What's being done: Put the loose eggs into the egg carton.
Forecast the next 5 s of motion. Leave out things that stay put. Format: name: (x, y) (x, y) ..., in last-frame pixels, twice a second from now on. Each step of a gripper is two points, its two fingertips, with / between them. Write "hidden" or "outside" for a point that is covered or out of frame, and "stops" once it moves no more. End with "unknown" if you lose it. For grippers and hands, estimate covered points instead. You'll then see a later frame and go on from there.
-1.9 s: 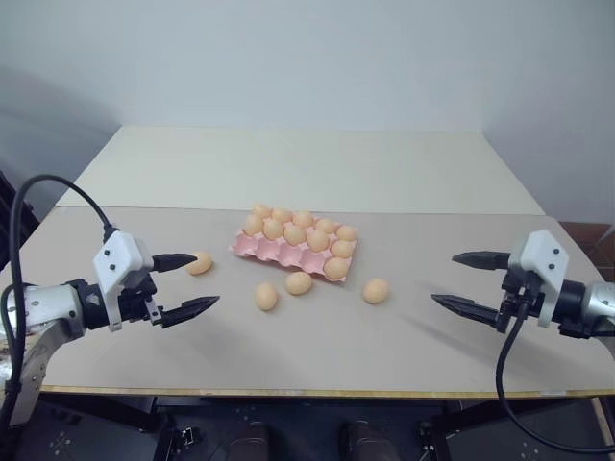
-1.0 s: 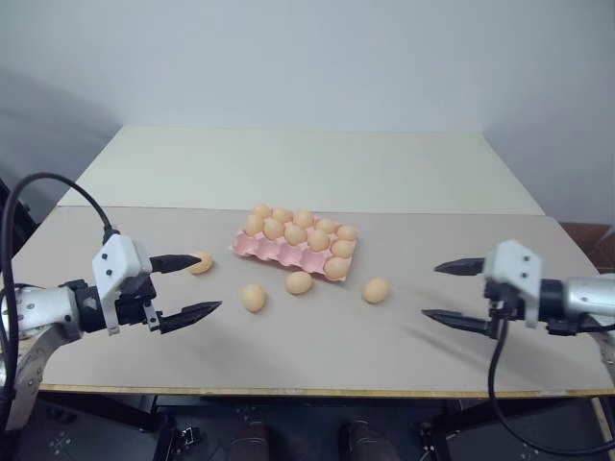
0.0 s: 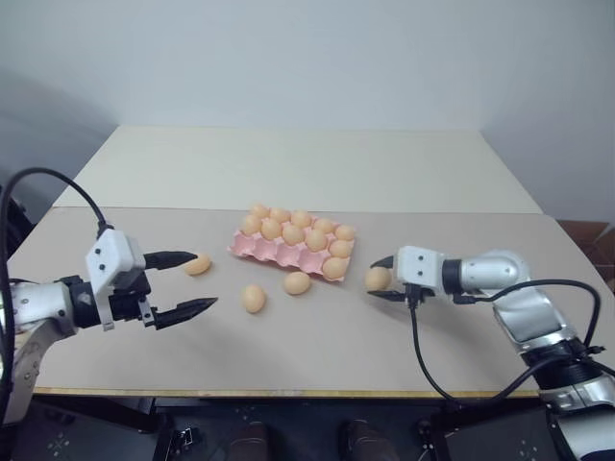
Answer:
brown egg: (378, 279) (353, 272) (328, 265) (308, 259) (308, 259) (307, 260) (307, 260) hidden (305, 260) stops
brown egg: (297, 282) (296, 283) (296, 283) (295, 283) (295, 283) (293, 283) (293, 284) (273, 255) (278, 254) (282, 255) (284, 254)
left gripper: (198, 255)/(218, 298) (194, 252)/(215, 293) (190, 248)/(211, 289) (181, 251)/(203, 290) (182, 250)/(203, 289) (187, 250)/(208, 289) (187, 253)/(208, 293) (185, 250)/(206, 291) (182, 249)/(203, 289) (181, 253)/(202, 292) (202, 263)/(222, 297)
right gripper: (370, 266)/(366, 292) (378, 255)/(370, 287) (385, 245)/(374, 283) (406, 252)/(394, 296) (395, 252)/(384, 297) (288, 264)/(286, 308) (289, 268)/(288, 303) (270, 242)/(268, 267) (272, 221)/(267, 255) (343, 214)/(331, 257) (375, 223)/(361, 267)

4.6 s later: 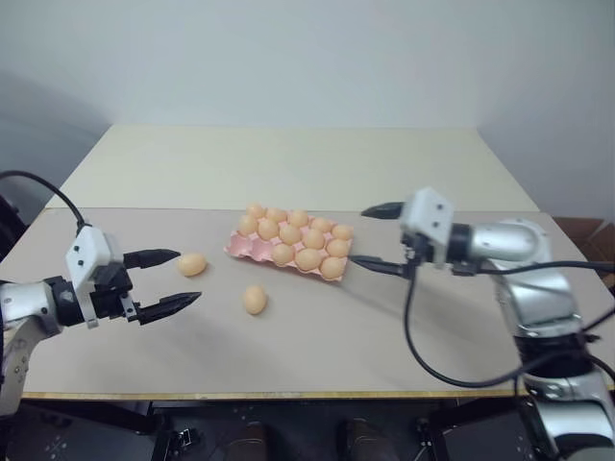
brown egg: (255, 300) (257, 299) (259, 299) (258, 294) (237, 217) (275, 229) (263, 247) stops
left gripper: (181, 254)/(202, 293) (207, 265)/(227, 298) (234, 277)/(253, 304) (253, 283)/(270, 303) (232, 207)/(252, 226) (269, 220)/(285, 236) (230, 211)/(254, 241) (135, 245)/(166, 279) (138, 250)/(172, 277) (192, 246)/(218, 264) (195, 250)/(216, 262)
right gripper: (360, 213)/(347, 257) (379, 225)/(365, 269) (397, 237)/(383, 281) (412, 249)/(398, 293) (411, 243)/(395, 288) (410, 241)/(393, 286) (412, 243)/(395, 288) (414, 247)/(399, 291) (417, 247)/(402, 291) (417, 240)/(402, 286) (423, 237)/(406, 282)

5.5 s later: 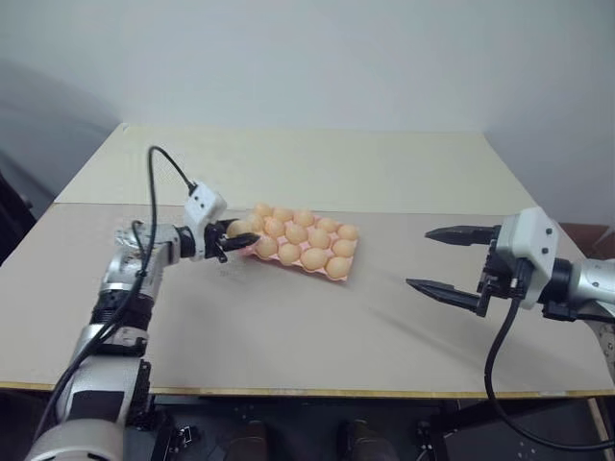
brown egg: (240, 231) (233, 261) (259, 283) (283, 301) (306, 308) (307, 305) (299, 299) (251, 238) (249, 226) (244, 240) (246, 239)
left gripper: (240, 219)/(260, 236) (235, 204)/(258, 229) (234, 224)/(256, 252) (250, 257)/(271, 285) (287, 269)/(305, 301) (317, 282)/(332, 311) (310, 287)/(320, 304) (260, 223)/(273, 238) (249, 211)/(266, 223) (223, 196)/(253, 216) (156, 227)/(189, 250)
right gripper: (425, 235)/(406, 279) (430, 236)/(409, 280) (430, 237)/(409, 281) (429, 238)/(408, 282) (431, 237)/(410, 281) (435, 237)/(413, 281) (437, 235)/(414, 279) (439, 232)/(415, 277) (439, 228)/(415, 272) stops

